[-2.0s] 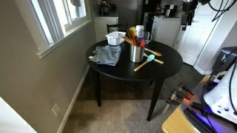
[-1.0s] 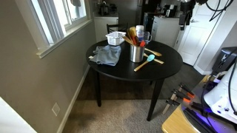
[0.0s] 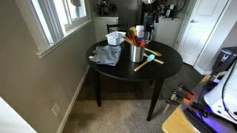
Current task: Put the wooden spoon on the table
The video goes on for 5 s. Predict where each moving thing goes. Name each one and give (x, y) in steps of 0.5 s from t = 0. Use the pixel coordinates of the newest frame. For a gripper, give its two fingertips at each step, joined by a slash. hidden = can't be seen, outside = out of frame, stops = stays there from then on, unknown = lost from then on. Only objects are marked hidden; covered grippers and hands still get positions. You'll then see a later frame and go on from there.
wooden spoon: (132, 45) (132, 45) (132, 45) (132, 45) (132, 45) (132, 45) (132, 45) (133, 45) (133, 44) (132, 42) (131, 39)
gripper: (157, 23)/(153, 29) (149, 25)/(146, 32) (148, 26)/(145, 32) (147, 26)/(144, 33) (138, 29)/(136, 37) (134, 32)/(133, 40) (130, 33)/(129, 41) (127, 33)/(126, 41) (127, 35)/(126, 38) (127, 35)/(126, 35) (126, 32)/(125, 33)

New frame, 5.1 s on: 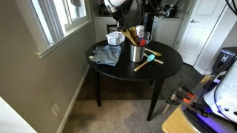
wooden spoon: (131, 39) (127, 31) (125, 24) (126, 17) (131, 14) (138, 15) (145, 18) (148, 28) (146, 40) (144, 44) (144, 45)
gripper: (125, 30)/(125, 31) (122, 21)/(122, 21) (121, 15)/(121, 15) (122, 4)/(121, 4) (129, 3)/(129, 3) outside (142, 4)/(141, 5) (146, 18)/(146, 18) (146, 31)/(145, 32) (145, 33)/(145, 33) (146, 34)/(145, 34)

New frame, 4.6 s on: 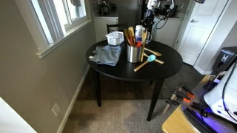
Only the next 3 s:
wooden spoon: (143, 45) (144, 46) (149, 38) (151, 43) (151, 50) (150, 56) (150, 60)
gripper: (145, 33)/(145, 33) (146, 34)/(145, 34) (151, 26)/(150, 26) (153, 31)/(152, 31) (154, 38)/(153, 38) (155, 38)/(153, 38) (157, 38)/(151, 37)

